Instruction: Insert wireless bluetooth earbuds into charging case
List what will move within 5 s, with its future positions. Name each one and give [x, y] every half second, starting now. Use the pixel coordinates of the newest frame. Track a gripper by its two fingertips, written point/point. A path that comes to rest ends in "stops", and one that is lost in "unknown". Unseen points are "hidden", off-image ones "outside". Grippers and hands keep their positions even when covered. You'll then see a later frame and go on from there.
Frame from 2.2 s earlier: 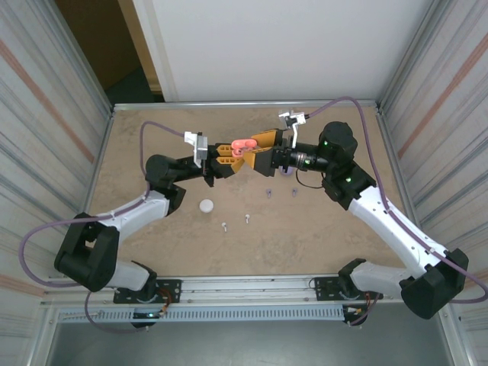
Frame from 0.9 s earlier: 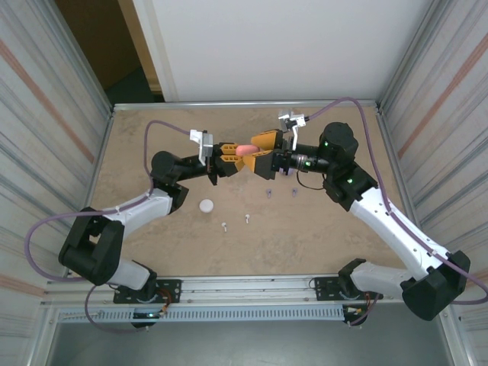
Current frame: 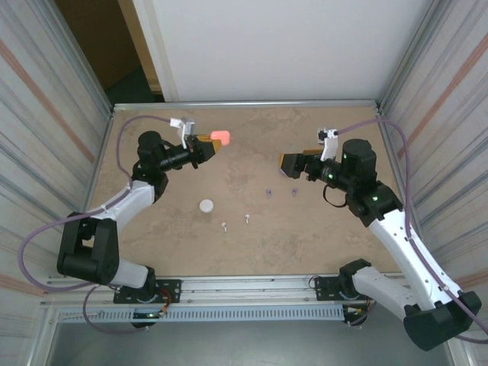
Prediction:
pink charging case: [220, 138] [222, 143] [228, 156] [230, 163] [234, 168] stops
robot's left gripper: [219, 139]/[221, 141] [220, 144]/[223, 144] [227, 157]/[230, 157] [229, 164]/[232, 163] [228, 167]/[234, 165] [225, 166]/[232, 164] [212, 145]/[219, 145] [181, 143]/[191, 141] [165, 142]/[178, 139] stops
robot's right gripper: [282, 154]/[302, 151] [285, 160]/[307, 160] [286, 161]/[309, 161] [286, 161]/[309, 162] [285, 162]/[309, 162] [285, 162]/[309, 163] [261, 177]/[285, 172] [227, 208]/[244, 187] [210, 220]/[221, 197] [203, 217]/[214, 194] [204, 212]/[213, 194]

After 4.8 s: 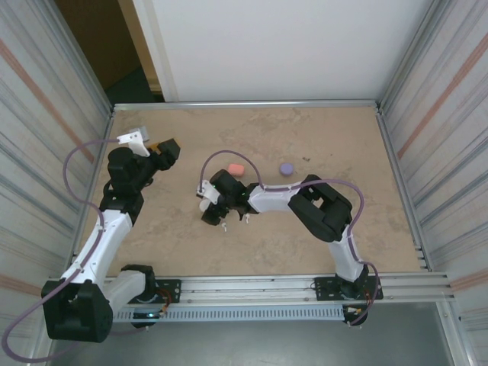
round white charging case: [206, 206] [206, 206] [209, 201] [225, 185] [250, 163] [259, 158] [261, 154] [261, 152] [261, 152] [260, 151] [255, 149]
robot's left gripper: [162, 143]/[176, 139] [161, 143]/[175, 139] [161, 143]/[175, 139] [174, 140]/[186, 139] [210, 139]/[217, 144] [237, 147]/[239, 154] [249, 148]/[250, 157] [258, 152]/[259, 159] [262, 155]/[262, 158] [262, 155]/[262, 157] [256, 151]/[257, 154]
robot's right gripper: [204, 213]/[214, 193] [203, 211]/[211, 197] [206, 208]/[211, 198] [223, 187]/[229, 176] [248, 166]/[255, 154] [258, 162]/[266, 149] [258, 159]/[266, 146] [258, 157]/[266, 144] [258, 156]/[266, 143] [257, 157]/[268, 142] [256, 163]/[276, 138]

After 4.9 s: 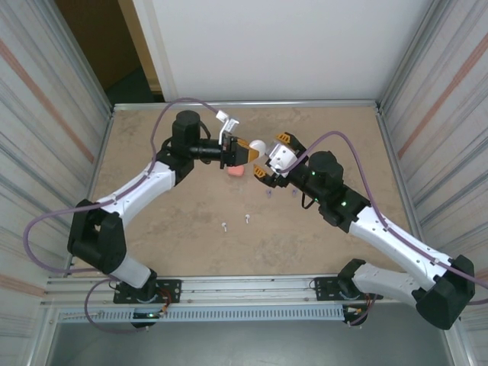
round white charging case: [257, 149] [246, 152] [235, 155] [230, 154] [229, 154] [229, 155] [230, 154] [230, 153] [229, 153] [230, 151] [219, 149]
robot's left gripper: [258, 151]/[259, 154] [246, 153]/[247, 157] [236, 154]/[238, 159] [230, 153]/[232, 158] [230, 152]/[232, 158] [231, 153]/[232, 158] [232, 154]/[233, 159] [232, 153]/[233, 158] [232, 155]/[234, 160] [232, 154]/[233, 159] [215, 149]/[217, 154]
robot's right gripper: [257, 161]/[276, 137] [254, 167]/[274, 142] [254, 173]/[271, 155] [253, 174]/[268, 157] [244, 161]/[258, 140] [236, 153]/[250, 133] [235, 151]/[250, 132] [236, 145]/[252, 126] [236, 139]/[252, 121] [242, 139]/[259, 122] [256, 151]/[276, 141]

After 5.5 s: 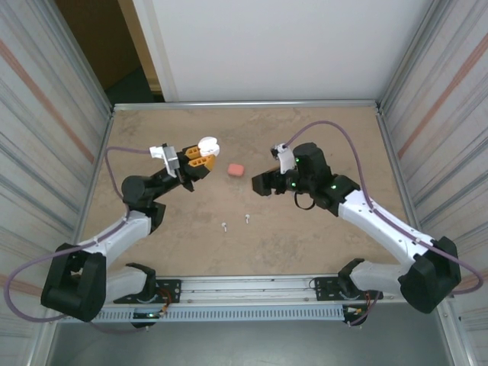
white earbud: [224, 226] [224, 226] [224, 226] [224, 226] [224, 226] [224, 226] [224, 226] [231, 216] [240, 202] [249, 189] [249, 170]
robot's right gripper: [251, 178]/[268, 171] [230, 204]/[241, 201] [222, 224]/[233, 221] [220, 222]/[229, 220] [220, 224]/[229, 221] [220, 225]/[227, 223] [221, 224]/[225, 223] [222, 223]/[225, 223] [234, 209]/[237, 208] [249, 184]/[252, 184] [250, 159]/[253, 157]

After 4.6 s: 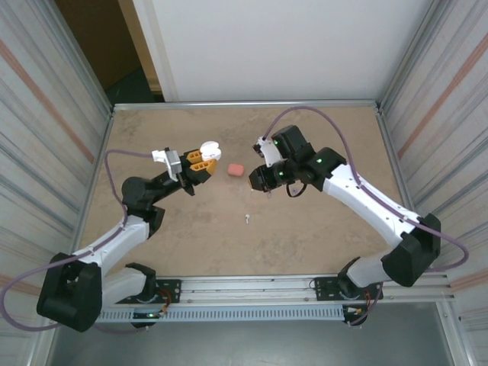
round white charging case: [210, 152] [216, 152] [222, 153] [226, 154] [226, 154] [226, 154] [226, 154] [227, 155] stops
white earbud: [251, 186] [248, 167] [240, 156] [229, 153] [224, 153] [224, 153] [223, 153] [223, 154] [223, 156] [225, 157] [227, 157]
robot's left gripper: [213, 154]/[215, 159] [219, 155]/[221, 161] [225, 156]/[227, 161] [229, 157]/[230, 163] [229, 157]/[230, 163] [229, 157]/[230, 163] [229, 157]/[230, 163] stops
robot's right gripper: [250, 180]/[252, 179] [250, 157]/[253, 155] [240, 147]/[243, 145] [227, 144]/[229, 141] [222, 147]/[224, 144] [222, 146]/[224, 143] [222, 146]/[224, 143] [221, 149]/[223, 146] [222, 150]/[224, 146] [225, 150]/[227, 147] [227, 151]/[229, 148]

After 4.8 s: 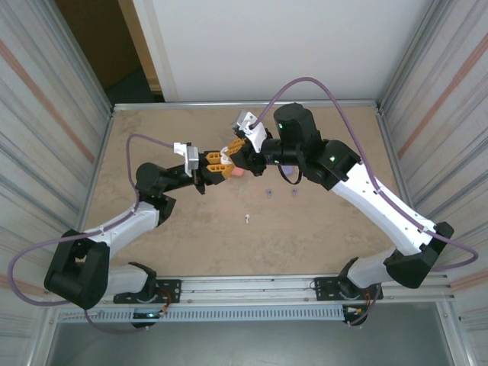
round white charging case: [230, 156] [231, 156] [232, 156] [235, 159] [239, 166] [239, 167] [240, 168] [240, 168] [241, 168] [235, 160] [219, 151]
white earbud: [226, 157] [228, 158] [230, 158] [239, 159] [244, 165] [244, 168] [243, 170] [243, 171] [243, 172] [239, 164] [224, 154]
robot's left gripper: [232, 159]/[233, 165] [233, 159]/[233, 165] [233, 159]/[234, 165] [236, 162]/[237, 167] [240, 169]/[240, 174] [241, 170]/[241, 176] [241, 171]/[241, 176] [241, 171]/[241, 177] [243, 171]/[243, 177] [241, 163]/[241, 168] [218, 153]/[220, 157]
robot's right gripper: [227, 151]/[228, 147] [228, 152]/[230, 149] [230, 152]/[232, 149] [239, 152]/[241, 149] [246, 159]/[247, 156] [243, 162]/[244, 159] [240, 163]/[242, 160] [239, 165]/[241, 161] [235, 166]/[240, 155] [254, 152]/[268, 136] [259, 164]/[273, 157]

